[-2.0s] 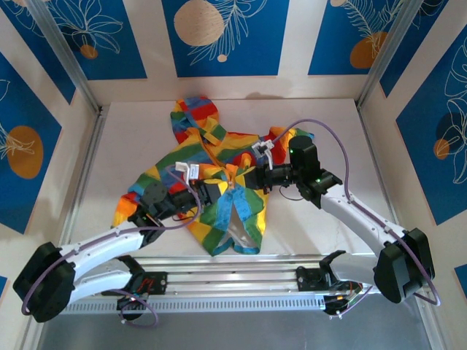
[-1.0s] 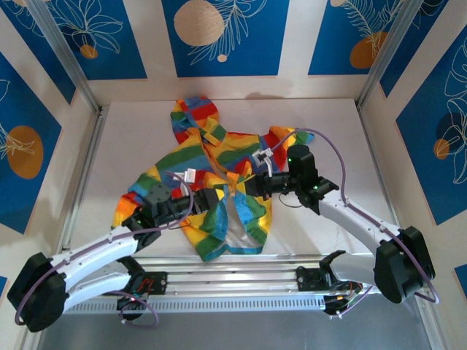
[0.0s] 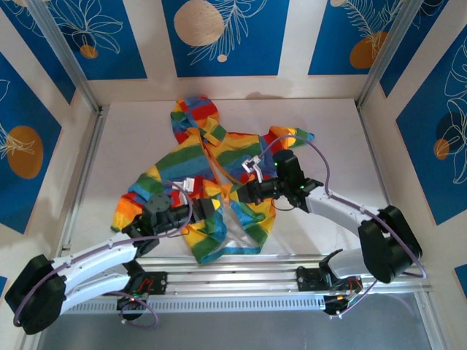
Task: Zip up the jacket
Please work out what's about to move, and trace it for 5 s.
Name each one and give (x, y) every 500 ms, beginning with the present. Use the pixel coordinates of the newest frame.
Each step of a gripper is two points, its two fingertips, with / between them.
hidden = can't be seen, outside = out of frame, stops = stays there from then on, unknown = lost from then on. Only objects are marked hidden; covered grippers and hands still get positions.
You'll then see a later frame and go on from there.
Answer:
robot's left gripper: (219, 203)/(219, 203) (217, 212)/(219, 212) (214, 209)/(216, 208) (213, 209)/(214, 208) (213, 210)/(214, 210) (217, 210)/(217, 210) (219, 213)/(219, 213) stops
robot's right gripper: (231, 195)/(231, 195) (227, 204)/(227, 204) (223, 204)/(223, 204) (223, 205)/(223, 205) (223, 204)/(223, 204) (223, 203)/(224, 203) (232, 196)/(237, 193) (232, 210)/(237, 202) (230, 228)/(235, 217) (226, 226)/(230, 215) (227, 221)/(227, 219)

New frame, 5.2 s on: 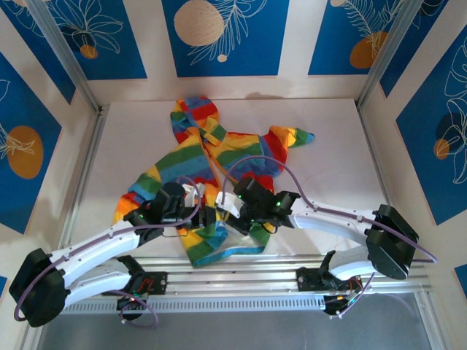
robot's left gripper: (220, 217)/(220, 217) (219, 219)/(219, 219) (220, 221)/(220, 221) (220, 221)/(220, 221) (220, 221)/(220, 221) (219, 222)/(219, 222) (218, 223)/(218, 223) (214, 225)/(222, 224) (222, 223)/(223, 223) (216, 224)/(216, 224) (213, 224)/(213, 224)
robot's right gripper: (227, 220)/(227, 219) (228, 226)/(230, 217) (226, 225)/(228, 215) (225, 228)/(226, 219) (224, 225)/(225, 220) (227, 221)/(227, 221) (230, 215)/(230, 215) (231, 218)/(231, 218) (229, 216)/(229, 216) (223, 207)/(223, 207) (219, 189)/(219, 189)

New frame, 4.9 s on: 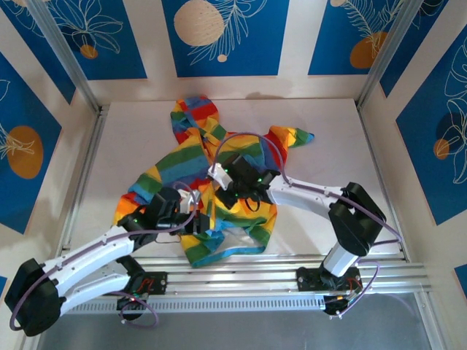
rainbow striped hooded jacket: (212, 182) (212, 182) (212, 180) (213, 179) (214, 178) (217, 177) (220, 174) (224, 172) stops
robot's left gripper: (213, 225)/(213, 225) (211, 224)/(211, 224) (212, 224)/(212, 224) (211, 225)/(211, 225) (211, 226)/(211, 226) (211, 229)/(211, 229) (215, 229)/(215, 229) (225, 222)/(225, 222) (211, 222)/(220, 220) (183, 178)/(198, 180) (152, 151)/(179, 156)
robot's right gripper: (219, 193)/(219, 193) (219, 177)/(219, 177) (222, 159)/(222, 159) (217, 143)/(217, 143) (213, 135)/(213, 135) (222, 121)/(222, 121) (226, 114)/(226, 114) (232, 107)/(233, 106) (231, 101)/(239, 96) (234, 110)/(244, 104) (274, 158)/(289, 151)

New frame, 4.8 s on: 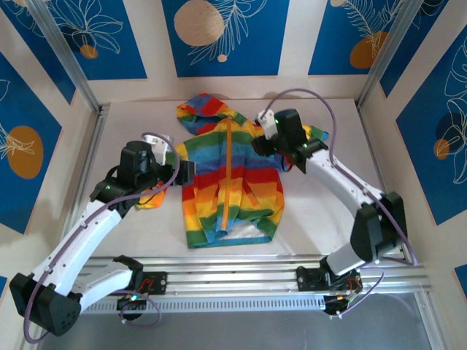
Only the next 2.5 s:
robot's left gripper: (166, 159)/(191, 164) (145, 170)/(171, 174) (136, 174)/(162, 175) (138, 171)/(162, 171) (139, 167)/(164, 168) (141, 165)/(165, 167)
robot's right gripper: (256, 141)/(267, 134) (287, 164)/(313, 159) (300, 169)/(325, 169) (294, 167)/(318, 167) (294, 162)/(317, 160) (294, 162)/(317, 160)

